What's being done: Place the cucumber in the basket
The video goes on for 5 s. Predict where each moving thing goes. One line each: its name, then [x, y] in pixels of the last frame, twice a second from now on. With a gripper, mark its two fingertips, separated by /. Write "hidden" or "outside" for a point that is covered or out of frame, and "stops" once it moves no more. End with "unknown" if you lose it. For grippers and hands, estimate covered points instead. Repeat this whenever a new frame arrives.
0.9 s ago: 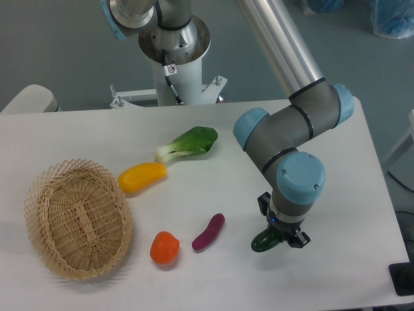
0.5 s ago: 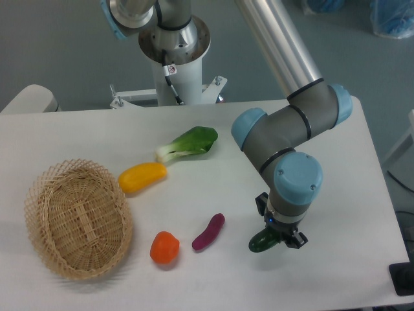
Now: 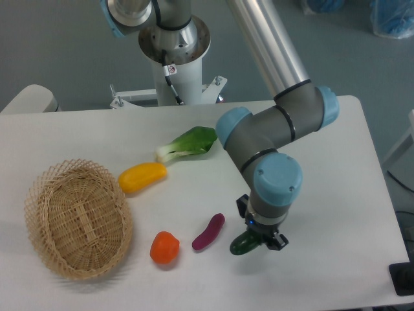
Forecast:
dark green cucumber: [260, 233] [217, 222] [163, 205] [108, 190] [87, 204] [84, 213] [90, 217] stops
gripper: [258, 236]/[258, 235] [216, 225]/[215, 225] [159, 204]/[158, 204] [103, 194]/[103, 194] [86, 210]/[84, 209] [89, 223]/[68, 207] [92, 233]/[65, 212] [179, 252]/[147, 232] [252, 250]/[223, 226] [286, 249]/[257, 224] [293, 250]/[267, 222]

